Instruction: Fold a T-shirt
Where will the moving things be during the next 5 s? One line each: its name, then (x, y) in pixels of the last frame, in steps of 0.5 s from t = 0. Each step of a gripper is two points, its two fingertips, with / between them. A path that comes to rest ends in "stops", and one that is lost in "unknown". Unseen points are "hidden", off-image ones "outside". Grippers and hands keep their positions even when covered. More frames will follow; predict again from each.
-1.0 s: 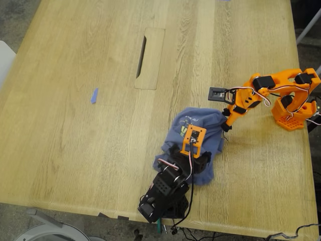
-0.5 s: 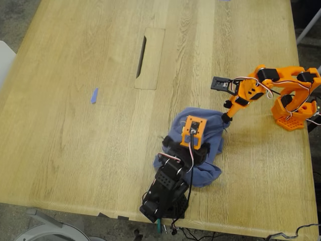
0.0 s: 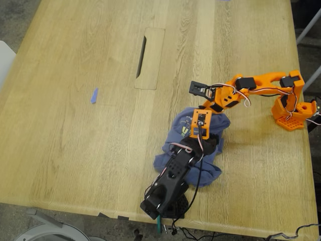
left gripper: (193, 140)/(203, 144) (188, 146)/(196, 149) (183, 152)/(188, 154) (180, 156)/(183, 157) (182, 150)/(185, 151) (185, 145)/(188, 146) (177, 149)/(180, 149) (167, 156)/(170, 155) (153, 150)/(156, 147) (131, 152)/(133, 149) (122, 166)/(123, 163)
right gripper: (200, 108)/(201, 117) (204, 114)/(206, 121) (208, 120)/(210, 126) (210, 124)/(212, 129) (204, 123)/(206, 127) (198, 121)/(200, 125) (203, 119)/(205, 124) (210, 117)/(212, 122) (215, 90)/(216, 93) (240, 67)/(240, 70) (271, 63)/(270, 66)

